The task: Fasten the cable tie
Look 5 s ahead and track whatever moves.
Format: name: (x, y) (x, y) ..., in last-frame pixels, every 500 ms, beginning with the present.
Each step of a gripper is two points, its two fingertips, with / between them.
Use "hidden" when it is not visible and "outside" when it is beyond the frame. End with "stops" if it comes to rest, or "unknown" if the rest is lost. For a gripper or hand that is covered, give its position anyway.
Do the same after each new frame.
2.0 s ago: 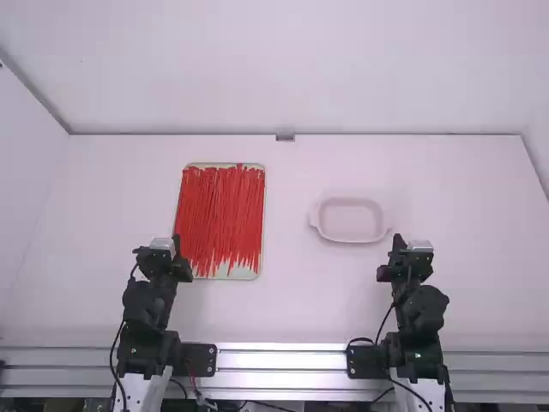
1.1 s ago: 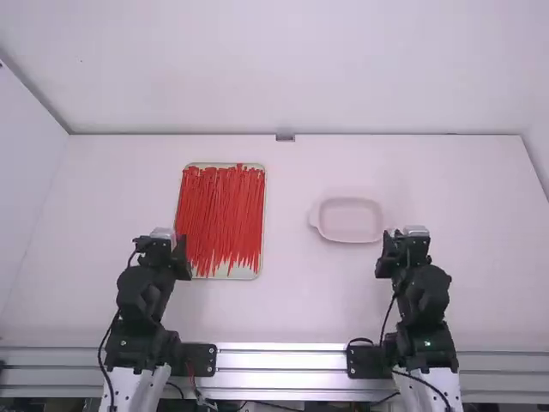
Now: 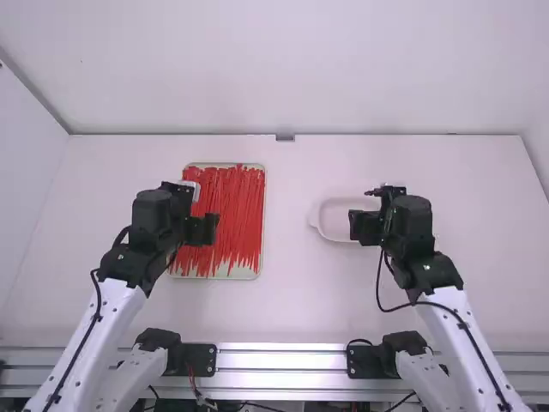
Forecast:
robot's left gripper: (188, 212)/(219, 216) (190, 205)/(226, 209) (188, 200)/(225, 202) (191, 180)/(228, 181) (199, 166)/(233, 166) (200, 171)/(232, 170) (206, 179)/(225, 179) (211, 182)/(221, 182) (212, 179)/(220, 179) (212, 185)/(220, 186) (212, 187)/(220, 188)
robot's right gripper: (349, 212)/(381, 211) (334, 206)/(370, 204) (324, 206)/(360, 200) (324, 206)/(360, 200) (324, 206)/(360, 200) (324, 206)/(360, 200) (325, 208)/(362, 202) stops

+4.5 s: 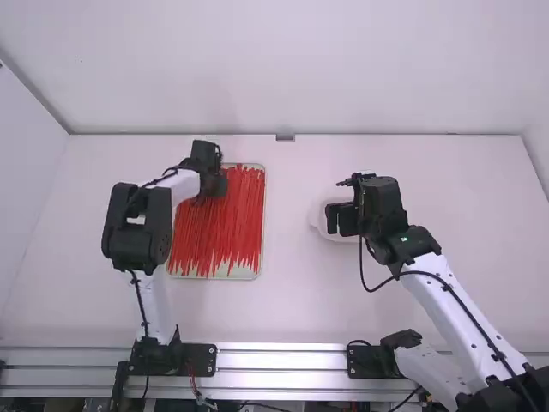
red cable tie: (207, 221) (207, 221) (207, 221) (207, 221) (207, 221) (207, 217) (208, 213) (206, 224) (209, 242) (226, 235) (255, 209)
robot's left gripper: (212, 185)/(220, 186) (212, 187)/(220, 188) (208, 180)/(221, 181) (212, 183)/(218, 184) (214, 188)/(217, 188) (215, 186)/(215, 186) (208, 167)/(209, 167) (200, 162)/(201, 162) (190, 191)/(191, 191) (213, 180)/(214, 180) (249, 155)/(250, 156)
robot's right gripper: (326, 209)/(362, 204) (326, 209)/(362, 204) (326, 210)/(363, 204) (326, 210)/(363, 205) (326, 210)/(363, 205) (326, 211)/(363, 205) (326, 211)/(363, 205) (325, 211)/(361, 206) (312, 213)/(345, 204) (287, 217)/(311, 196) (263, 224)/(287, 198)

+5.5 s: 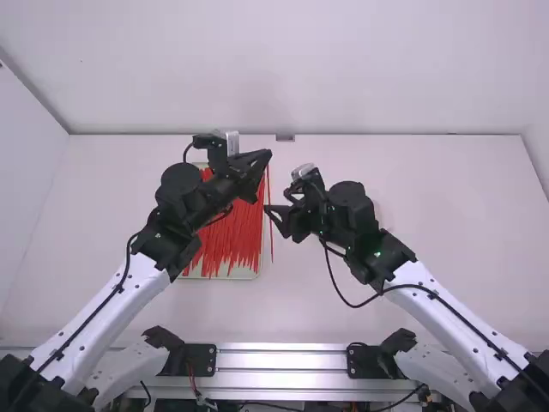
red cable tie: (269, 206) (274, 203) (279, 200) (285, 198) (290, 194) (294, 188) (297, 182) (296, 182) (291, 187) (287, 192) (288, 194)
robot's left gripper: (269, 152)/(270, 152) (269, 146)/(270, 146) (272, 145)/(273, 145) (267, 142)/(278, 146) (259, 135)/(290, 150) (240, 121)/(274, 143) (257, 113)/(269, 156) (270, 130)/(269, 163) (282, 140)/(279, 167) (290, 160)/(290, 160) (290, 159)/(290, 159)
robot's right gripper: (265, 207)/(283, 193) (268, 201)/(278, 194) (273, 197)/(273, 197) (275, 196)/(275, 196) (295, 189)/(295, 189) (316, 174)/(316, 174) (302, 176)/(302, 176) (291, 188)/(291, 188) (285, 192)/(285, 192) stops

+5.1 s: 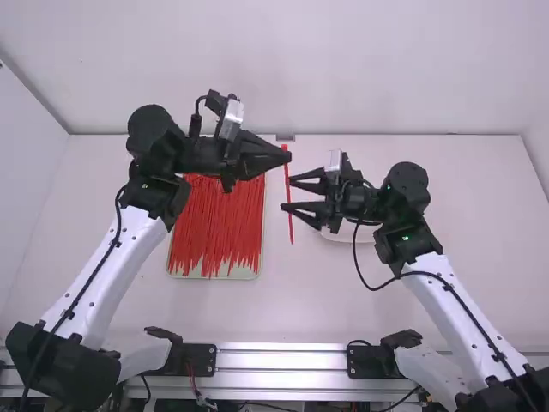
red cable tie: (288, 194) (275, 174) (267, 176) (265, 188) (265, 202) (274, 204) (279, 207) (278, 210) (282, 212) (282, 210) (284, 195)
robot's left gripper: (290, 157)/(290, 157) (275, 132)/(275, 132) (261, 130)/(261, 130) (263, 145)/(263, 145) (266, 152)/(266, 152) (270, 147)/(270, 147) (278, 152)/(278, 152) (280, 156)/(280, 156) (284, 158)/(284, 158) (284, 158)/(284, 158) (283, 153)/(283, 153)
robot's right gripper: (283, 204)/(286, 182) (295, 212)/(305, 172) (303, 212)/(315, 169) (290, 229)/(290, 185) (287, 234)/(281, 206) (285, 238)/(280, 224) (283, 241)/(281, 234) (281, 242)/(280, 238) (280, 242)/(280, 239) (280, 238)/(280, 238) (282, 225)/(282, 225)

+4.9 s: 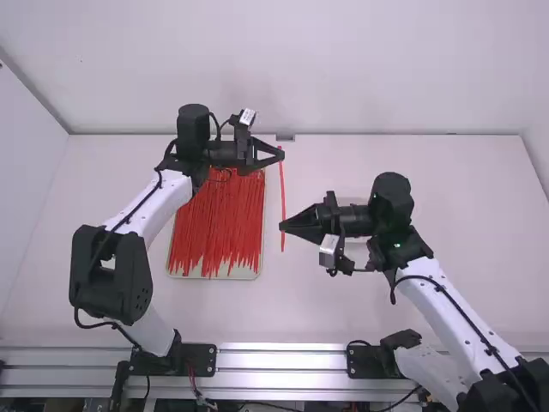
red cable tie: (283, 197) (286, 184) (287, 176) (283, 175) (279, 174) (276, 175) stops
robot's right gripper: (280, 228)/(280, 228) (287, 217)/(287, 217) (288, 203)/(288, 203) (285, 171)/(285, 171) (278, 190)/(278, 190) (275, 189)/(275, 189) (272, 189)/(272, 189) (272, 186)/(272, 186) (270, 183)/(270, 183) stops

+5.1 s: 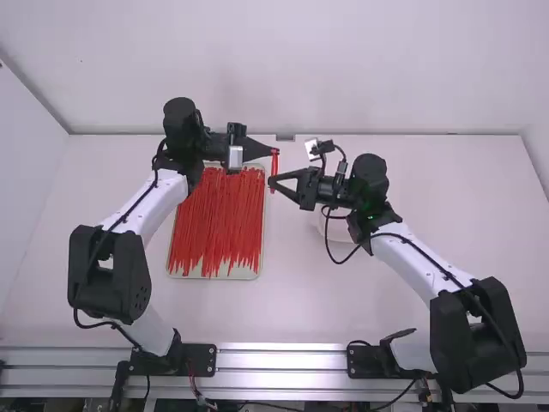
red cable tie: (274, 172) (274, 175) (276, 178) (278, 179) (280, 181) (286, 186) (293, 191) (293, 192) (293, 192) (292, 195) (292, 198)
robot's left gripper: (279, 152)/(279, 152) (279, 162)/(279, 162) (282, 167)/(282, 167) (284, 169)/(284, 169) (285, 174)/(285, 174) (295, 180)/(295, 180) (299, 184)/(299, 184) (299, 184)/(299, 184) (299, 185)/(299, 185) (297, 190)/(297, 190) (296, 196)/(296, 196)
robot's right gripper: (270, 181)/(270, 181) (271, 178)/(271, 178) (273, 179)/(273, 179) (277, 175)/(277, 175) (293, 176)/(295, 171) (290, 177)/(292, 168) (289, 172)/(289, 171) stops

